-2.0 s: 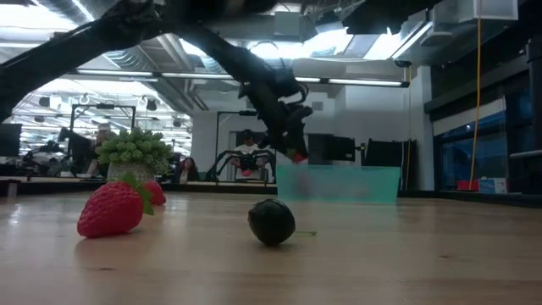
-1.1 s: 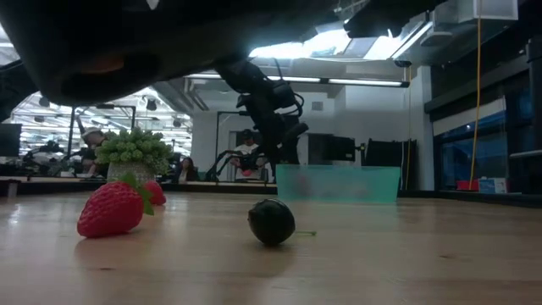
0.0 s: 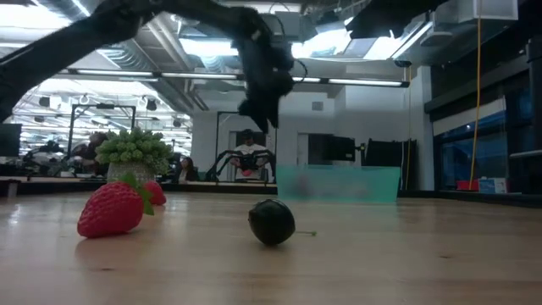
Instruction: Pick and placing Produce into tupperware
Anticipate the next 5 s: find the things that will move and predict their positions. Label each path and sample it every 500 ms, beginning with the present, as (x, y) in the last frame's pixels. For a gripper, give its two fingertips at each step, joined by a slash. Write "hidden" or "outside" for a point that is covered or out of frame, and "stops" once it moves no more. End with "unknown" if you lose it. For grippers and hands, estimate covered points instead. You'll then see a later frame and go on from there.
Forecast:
red strawberry: (152, 193) (152, 193) (152, 193) (152, 193) (152, 193) (152, 193) (155, 193) (160, 193) (190, 161) (245, 101) (283, 73)
robot's left gripper: (267, 133)/(276, 127) (234, 103)/(239, 95) (154, 118)/(154, 108) (105, 175)/(103, 169) (124, 190)/(126, 184) (127, 204)/(129, 200) (128, 203)/(128, 201) (130, 202)/(130, 202) (157, 172)/(157, 172) (232, 112)/(232, 112) (268, 79)/(268, 79)
robot's right gripper: (345, 29)/(349, 37) (347, 27)/(351, 37) (348, 29)/(352, 38) (349, 32)/(353, 41) (349, 32)/(353, 41) (349, 32)/(353, 41) (349, 32)/(353, 41) (350, 34)/(354, 43) (350, 34)/(354, 43) (349, 33)/(353, 42) outside/(351, 2)

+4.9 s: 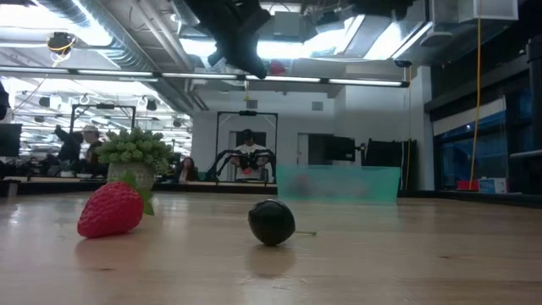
red strawberry: (275, 69) (314, 91) (324, 141) (311, 164) hidden hidden hidden hidden hidden hidden hidden
robot's left gripper: (264, 78)/(264, 78) (304, 99)/(304, 99) (316, 145)/(316, 145) (300, 169)/(301, 169) (297, 162)/(303, 160) (267, 114)/(272, 110) (243, 73)/(246, 69) (184, 53)/(186, 48) (117, 86)/(115, 80) (126, 89)/(126, 72) (113, 124)/(116, 105)
robot's right gripper: (347, 4)/(351, 13) outside/(352, 2) (348, 2)/(354, 9) (348, 9)/(354, 15) (348, 11)/(354, 17) (348, 10)/(355, 17) (348, 9)/(354, 18) (347, 4)/(350, 16) (348, 10)/(351, 22) (354, 32)/(358, 45) (350, 37)/(352, 53)

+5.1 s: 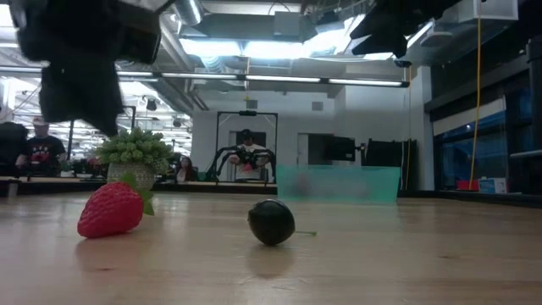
red strawberry: (113, 208) (113, 208) (113, 208) (113, 208) (113, 208) (113, 208) (114, 208) (184, 129) (260, 58) (296, 88) (301, 125)
robot's left gripper: (115, 132)/(119, 113) (100, 186)/(105, 157) (125, 200)/(135, 173) (131, 199)/(142, 174) (133, 196)/(140, 174) (136, 190)/(141, 175) (137, 185)/(139, 181) (162, 148)/(162, 147) (254, 47)/(254, 47) (289, 78)/(289, 78) (301, 114)/(301, 114)
robot's right gripper: (350, 38)/(352, 53) (350, 40)/(352, 55) (350, 40)/(352, 55) (351, 40)/(352, 55) (351, 40)/(352, 55) (351, 41)/(353, 56) (352, 42)/(353, 57) (352, 42)/(353, 57) (337, 7)/(338, 23) outside outside

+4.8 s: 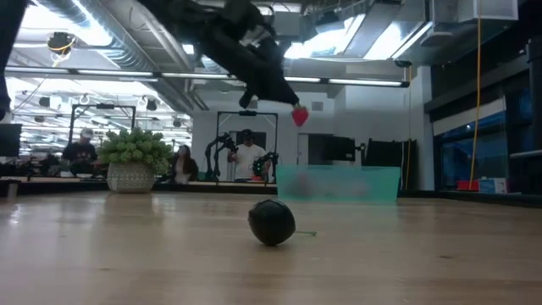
red strawberry: (300, 115) (304, 143) (299, 175) (298, 176) stops
robot's left gripper: (297, 100)/(297, 100) (304, 130)/(304, 130) (296, 160)/(296, 160) (294, 163)/(294, 163) (292, 163)/(296, 162) (296, 138)/(303, 131) (262, 97)/(267, 88) (228, 59)/(228, 49) (190, 39)/(190, 30) (185, 46)/(185, 34) (174, 53)/(173, 40)
robot's right gripper: outside outside outside outside/(339, 1) outside/(339, 2) outside/(339, 3) outside/(339, 6) outside/(339, 9) (350, 17)/(336, 38) (397, 66)/(358, 91) (392, 117)/(338, 139)

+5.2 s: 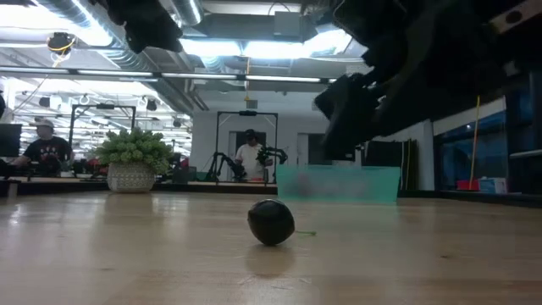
dark cherry with green stem: (272, 222) (272, 222) (272, 222) (272, 222) (272, 222) (264, 204) (255, 185) (252, 179) (214, 219) (168, 237) (187, 237)
robot's left gripper: (182, 51)/(181, 38) (193, 46)/(191, 33) stops
robot's right gripper: (385, 134)/(331, 154) (349, 222)/(301, 222) (327, 243)/(292, 233) (335, 253)/(301, 240) (334, 254)/(305, 242) (321, 249)/(309, 243) (303, 237)/(303, 237) (281, 167)/(281, 167) (295, 129)/(292, 130) (278, 89)/(260, 111) (235, 83)/(202, 118)

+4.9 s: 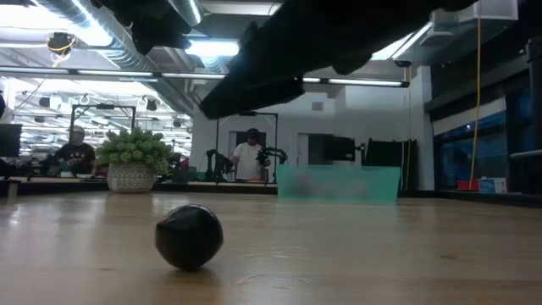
dark cherry with green stem: (189, 237) (173, 236) (180, 238) (176, 237) (176, 237) (163, 213) (170, 120) hidden hidden hidden hidden
robot's right gripper: (241, 76)/(209, 112) (168, 174)/(141, 174) (186, 259)/(151, 221) (174, 293)/(148, 244) (174, 293)/(154, 255) (161, 276)/(153, 258) (172, 102)/(167, 107) (264, 8)/(254, 16) outside/(313, 5) (304, 64)/(303, 66) (315, 147)/(317, 148)

